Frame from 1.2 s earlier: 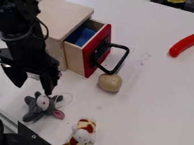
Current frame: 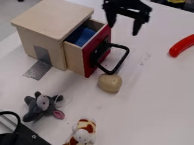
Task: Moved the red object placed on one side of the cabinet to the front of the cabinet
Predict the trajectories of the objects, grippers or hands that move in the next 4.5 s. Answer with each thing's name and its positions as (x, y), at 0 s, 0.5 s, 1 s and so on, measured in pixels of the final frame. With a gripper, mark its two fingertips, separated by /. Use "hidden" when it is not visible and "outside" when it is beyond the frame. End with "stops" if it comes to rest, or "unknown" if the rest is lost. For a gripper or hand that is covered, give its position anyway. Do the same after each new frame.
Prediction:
red toy sausage: (184, 44) (184, 44) (184, 44) (184, 44) (183, 44) (184, 44) (186, 44) (180, 58) (175, 72) (170, 84)
black gripper: (111, 28)/(134, 35) (135, 34)/(155, 42) (158, 41)/(176, 49) (162, 41)/(181, 50) (166, 42)/(185, 51) (168, 46)/(186, 55) (171, 51)/(186, 58) (165, 66)/(179, 73) (159, 81)/(173, 89) (154, 93)/(168, 101)

